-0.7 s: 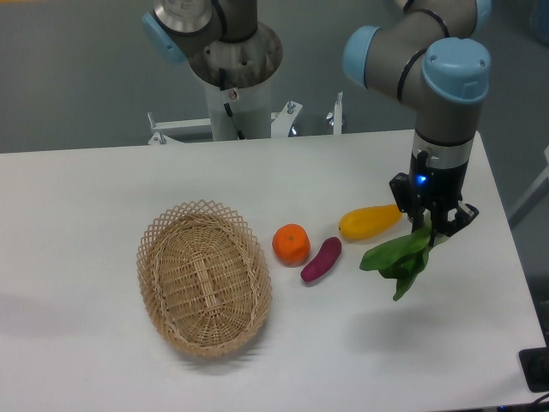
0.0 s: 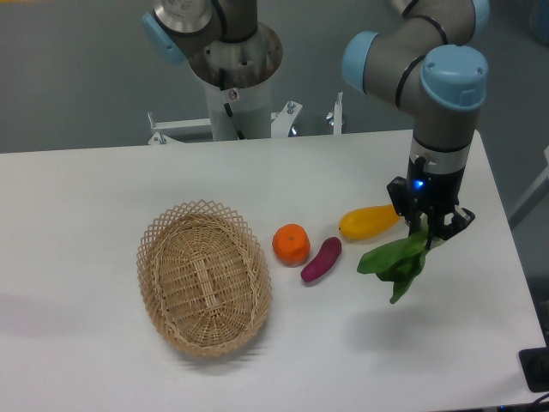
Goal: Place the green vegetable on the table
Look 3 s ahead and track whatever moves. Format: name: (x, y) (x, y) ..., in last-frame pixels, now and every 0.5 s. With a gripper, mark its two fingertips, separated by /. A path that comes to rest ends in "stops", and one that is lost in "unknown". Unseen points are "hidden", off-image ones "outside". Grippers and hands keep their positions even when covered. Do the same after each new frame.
green leafy vegetable: (401, 260) (400, 271) (386, 311) (364, 319) (357, 326) (364, 335) (368, 342)
gripper: (431, 244)/(414, 234) (429, 254)/(412, 244) (417, 296)/(399, 288) (388, 308)/(372, 298) (394, 308)/(357, 284) (415, 309)/(370, 285) (452, 262)/(403, 240)

